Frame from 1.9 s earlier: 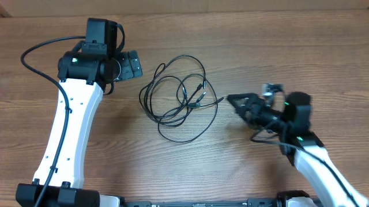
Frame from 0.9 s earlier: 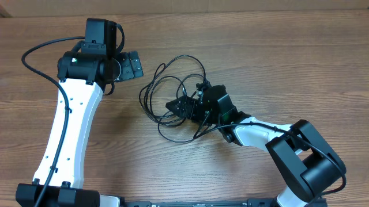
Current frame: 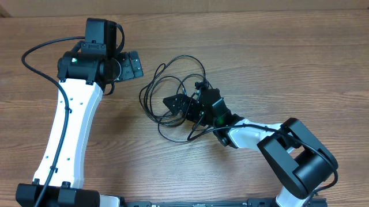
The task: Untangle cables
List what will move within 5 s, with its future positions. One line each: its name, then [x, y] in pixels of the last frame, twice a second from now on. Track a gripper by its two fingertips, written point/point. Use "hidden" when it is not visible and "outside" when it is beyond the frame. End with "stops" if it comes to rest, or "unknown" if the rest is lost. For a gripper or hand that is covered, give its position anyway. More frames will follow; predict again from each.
long black cable: [175, 89] [175, 89] [175, 89] [185, 88] [197, 89] [218, 98] [239, 108] [239, 108] [239, 108] [234, 108] [229, 109]
black USB cable: [170, 100] [170, 100] [170, 100] [173, 99] [176, 99] [179, 100] [182, 101] stops
robot's right gripper: [165, 101]/[181, 108] [160, 104]/[175, 111] [163, 110]/[164, 110] [181, 104]/[181, 104] [242, 49]/[242, 49] [309, 8]/[309, 8] outside [270, 55]/[310, 64] [282, 65]/[315, 71] [272, 85]/[297, 89] [278, 100]/[278, 100]

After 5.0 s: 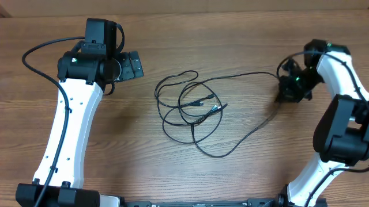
long black cable: [229, 109] [284, 56] [331, 70] hidden hidden hidden hidden hidden hidden [368, 168] [368, 168]
robot's right gripper: [278, 100]/[278, 100] outside outside outside outside outside outside [367, 72]/outside [270, 44]/[292, 59] [197, 58]/[217, 72] [175, 80]/[188, 89]

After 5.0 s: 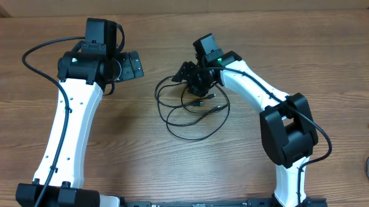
black USB cable: [182, 101] [183, 98] [203, 49] [256, 55] [308, 62] [361, 68] [359, 84] [357, 100] [356, 106] stops
black USB cable: [199, 110] [199, 110] [208, 90] stops
robot's right gripper: [175, 80]/[188, 89] [188, 75]/[188, 75] outside outside outside outside outside outside [289, 46]/[310, 65] [229, 93]/[251, 106] [226, 97]/[248, 110]

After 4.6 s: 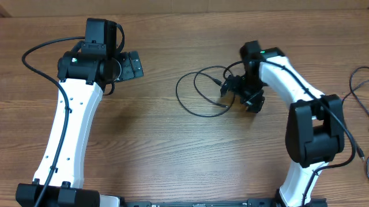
black USB cable: [206, 92] [208, 91] [209, 90] [250, 54] [359, 35] [332, 39] [329, 53] [328, 67] stops
robot's right gripper: [224, 96]/[247, 110] [228, 101]/[248, 114] [238, 104]/[238, 104] [282, 21]/[282, 21] outside outside outside [340, 41]/[362, 61] [330, 28]/[355, 51] [260, 34]/[294, 41] [252, 45]/[284, 51]

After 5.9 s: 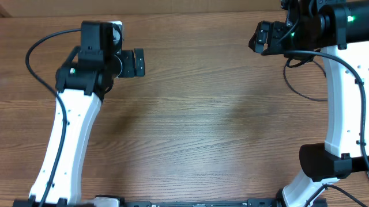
robot's left gripper: [110, 59]/[142, 58] [110, 55]/[145, 64] [104, 102]/[139, 109] [100, 121]/[132, 122] stops
robot's right gripper: [252, 45]/[284, 51] [252, 45]/[284, 51] [252, 45]/[284, 51] [252, 46]/[284, 51] [252, 46]/[284, 51] [252, 46]/[284, 51] [252, 44]/[284, 50] [245, 65]/[273, 70] [257, 64]/[287, 63] [258, 104]/[287, 99] [253, 120]/[281, 115]

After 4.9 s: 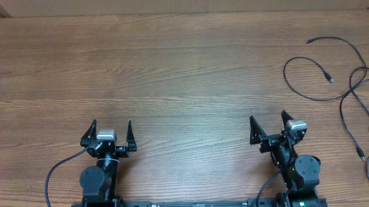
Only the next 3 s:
robot's right gripper: [253, 118]/[281, 113] [255, 120]/[286, 113] [257, 119]/[288, 113] stops

